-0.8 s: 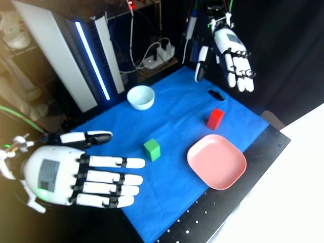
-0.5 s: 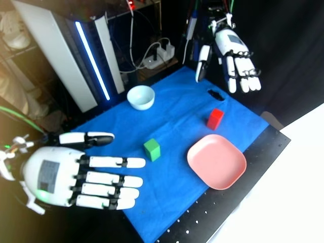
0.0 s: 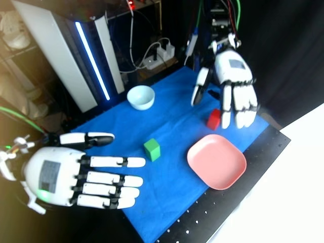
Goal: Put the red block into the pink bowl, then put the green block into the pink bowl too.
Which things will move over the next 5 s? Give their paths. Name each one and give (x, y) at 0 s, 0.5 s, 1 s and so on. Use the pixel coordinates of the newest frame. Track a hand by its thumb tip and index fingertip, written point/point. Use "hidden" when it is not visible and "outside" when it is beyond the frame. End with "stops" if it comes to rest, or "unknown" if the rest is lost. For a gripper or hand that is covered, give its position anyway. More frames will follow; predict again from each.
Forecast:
red block: (215, 119) (215, 119) (218, 121) (221, 123) (222, 131) (223, 148) (223, 165) stops
left robot hand: (113, 138)/(145, 162) (114, 140)/(146, 160) (115, 140)/(147, 161) (116, 139)/(148, 161) (117, 138)/(149, 160) (118, 137)/(150, 157) (118, 136)/(150, 154) (122, 127)/(159, 141) (137, 123)/(175, 132) (142, 129)/(171, 138) (143, 137)/(162, 146)
right robot hand: (193, 105)/(225, 128) (200, 110)/(221, 132) (206, 113)/(223, 133) (212, 116)/(225, 134) (212, 115)/(227, 133) (202, 110)/(227, 130) (193, 105)/(227, 127) (191, 83)/(223, 89) (191, 77)/(227, 78) stops

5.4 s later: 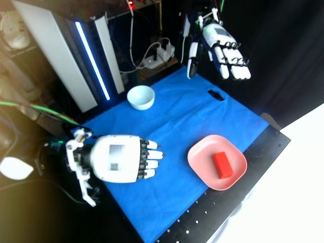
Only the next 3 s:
left robot hand: (144, 143)/(160, 147) (148, 141)/(166, 144) (174, 135)/(191, 135) (203, 136)/(219, 136) (193, 119)/(236, 123) (154, 114)/(198, 128) (117, 116)/(145, 137)
right robot hand: (190, 78)/(226, 78) (189, 78)/(224, 79) (188, 78)/(223, 80) (189, 78)/(223, 80) (189, 77)/(225, 78) (186, 74)/(224, 72) (182, 66)/(226, 62)

